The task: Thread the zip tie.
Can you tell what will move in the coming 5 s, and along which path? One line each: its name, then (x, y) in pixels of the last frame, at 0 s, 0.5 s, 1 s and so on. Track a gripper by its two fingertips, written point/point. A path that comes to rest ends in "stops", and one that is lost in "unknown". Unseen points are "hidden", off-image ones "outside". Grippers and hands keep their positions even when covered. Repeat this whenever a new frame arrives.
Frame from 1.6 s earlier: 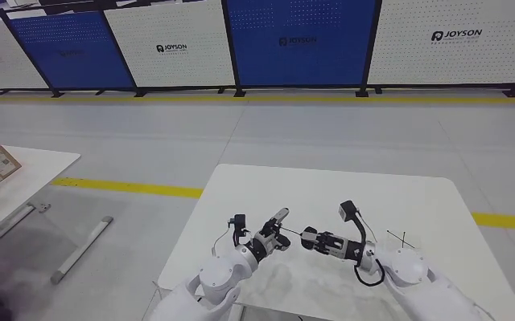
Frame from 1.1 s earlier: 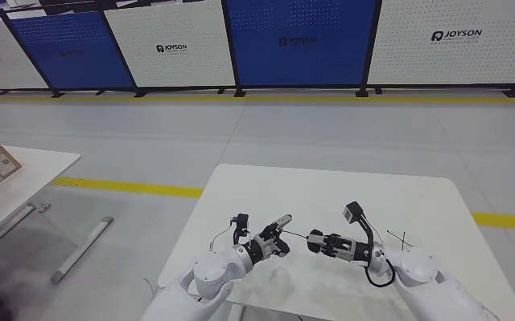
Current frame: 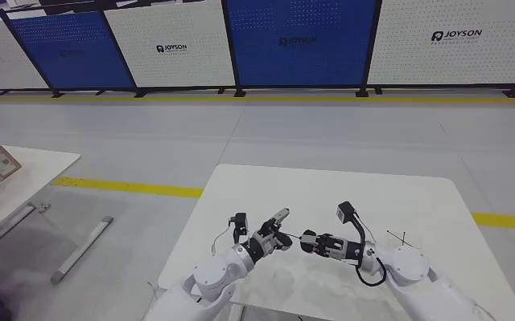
black zip tie: (289, 234) (289, 233) (289, 232) (289, 232) (289, 232) (289, 232) (289, 234) (281, 223) (276, 219) (264, 205) (255, 195)
robot's left gripper: (287, 237)/(287, 207) (289, 228)/(289, 217) (291, 230)/(293, 223) (292, 228)/(292, 228) (290, 234)/(293, 223) (292, 228)/(292, 228) (292, 229)/(292, 229) (283, 219)/(283, 219) (279, 217)/(279, 217) (263, 196)/(263, 195) (259, 192)/(259, 192)
robot's right gripper: (299, 239)/(299, 239) (299, 239)/(299, 239) (299, 239)/(299, 239) (299, 239)/(299, 239) (299, 239)/(299, 239) (299, 239)/(299, 239) (301, 235)/(302, 243) (321, 231)/(314, 244) stops

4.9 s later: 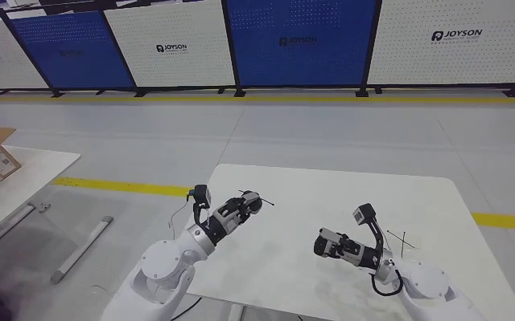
black zip tie: (257, 197) (249, 188) (241, 179) (245, 185) (256, 207) (262, 217) (267, 231) (270, 211) (249, 185) (229, 165) (245, 189)
robot's left gripper: (259, 192)/(259, 192) (248, 179)/(248, 179) (244, 172)/(243, 172) (248, 183)/(248, 182) (260, 205)/(260, 205) (264, 213)/(264, 212) (271, 228)/(271, 228) (272, 206)/(272, 206) (251, 179)/(250, 179) (229, 159)/(229, 159) (246, 184)/(246, 183)

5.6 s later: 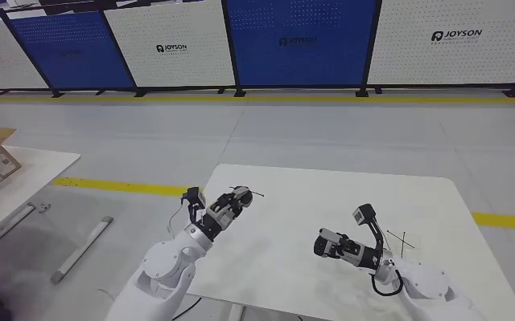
black zip tie: (247, 191) (233, 175) (250, 201) (255, 210) (241, 188) (237, 187) (249, 202) (260, 214) (271, 226) (275, 231) (275, 231)
robot's left gripper: (248, 186)/(248, 185) (233, 170)/(233, 169) (252, 196)/(252, 195) (257, 206)/(257, 206) (233, 174)/(233, 174) (241, 182)/(240, 181) (259, 206)/(259, 205) (263, 212)/(263, 212) (272, 220)/(273, 220) (278, 227)/(278, 227) (278, 227)/(278, 227)
robot's right gripper: (321, 231)/(314, 244) (321, 231)/(314, 244) (321, 231)/(314, 244) (321, 231)/(314, 244) (321, 231)/(314, 244) (321, 231)/(314, 244) (321, 231)/(314, 244) (321, 231)/(314, 244) (321, 231)/(314, 244) (321, 231)/(314, 244) (334, 225)/(324, 240)

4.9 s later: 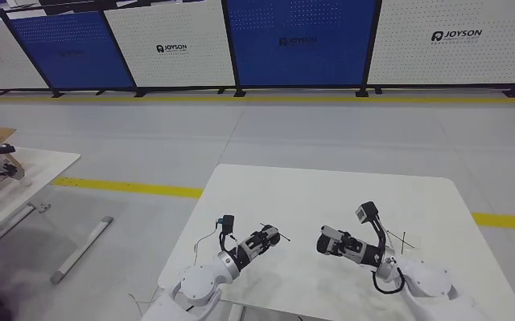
robot's right gripper: (323, 229)/(317, 242) (342, 235)/(341, 251) (345, 240)/(348, 251) (351, 253)/(367, 252) (364, 235)/(388, 241) (369, 234)/(399, 244) (378, 236)/(423, 249) (384, 235)/(430, 249) (383, 234)/(429, 246) (388, 235)/(424, 247) (390, 241)/(416, 249)

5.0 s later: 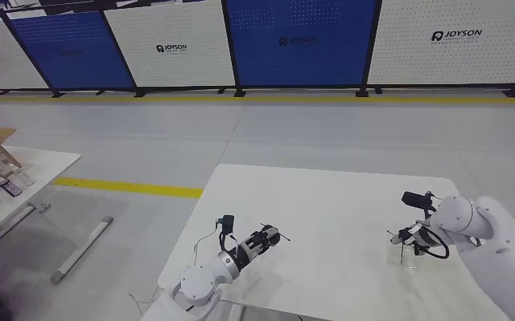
black zip tie: (275, 231) (275, 231) (275, 231) (275, 231) (275, 231) (275, 231) (275, 231) (275, 231) (275, 231) (279, 229) (289, 222)
black zip tie: (402, 248) (402, 248) (402, 248) (402, 248) (404, 247) (405, 246) (408, 243) (409, 241) (409, 234) (408, 224) (408, 224)
robot's left gripper: (278, 227)/(278, 227) (278, 227)/(278, 227) (278, 227)/(278, 227) (278, 227)/(278, 227) (278, 227)/(278, 227) (278, 227)/(278, 227) (278, 227)/(278, 227) (278, 227)/(278, 227) (278, 227)/(278, 227) (278, 226)/(278, 226) (294, 217)/(294, 217)
robot's right gripper: (390, 241)/(416, 249) (394, 248)/(414, 253) (394, 248)/(412, 254) (393, 248)/(410, 253) (400, 250)/(402, 251) (400, 249)/(401, 249) (404, 245)/(405, 245) (407, 244)/(408, 244) (405, 230)/(406, 230) (403, 225)/(404, 225) (403, 225)/(404, 225)

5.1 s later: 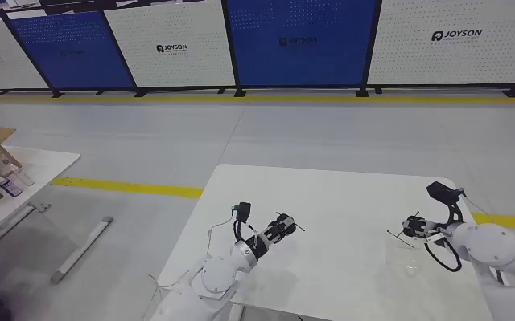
black zip tie: (408, 224) (391, 225) (378, 230) (371, 232) (368, 232) (370, 229) (365, 234) (355, 232) (340, 228) stops
robot's right gripper: (403, 225)/(404, 225) (379, 223)/(379, 223) (375, 227)/(376, 227) (372, 226)/(373, 226) (361, 230)/(361, 230) (364, 225)/(364, 226) (361, 229)/(361, 229) (354, 228)/(355, 228) (334, 224)/(334, 224) (335, 223)/(335, 223) (330, 222)/(330, 222)

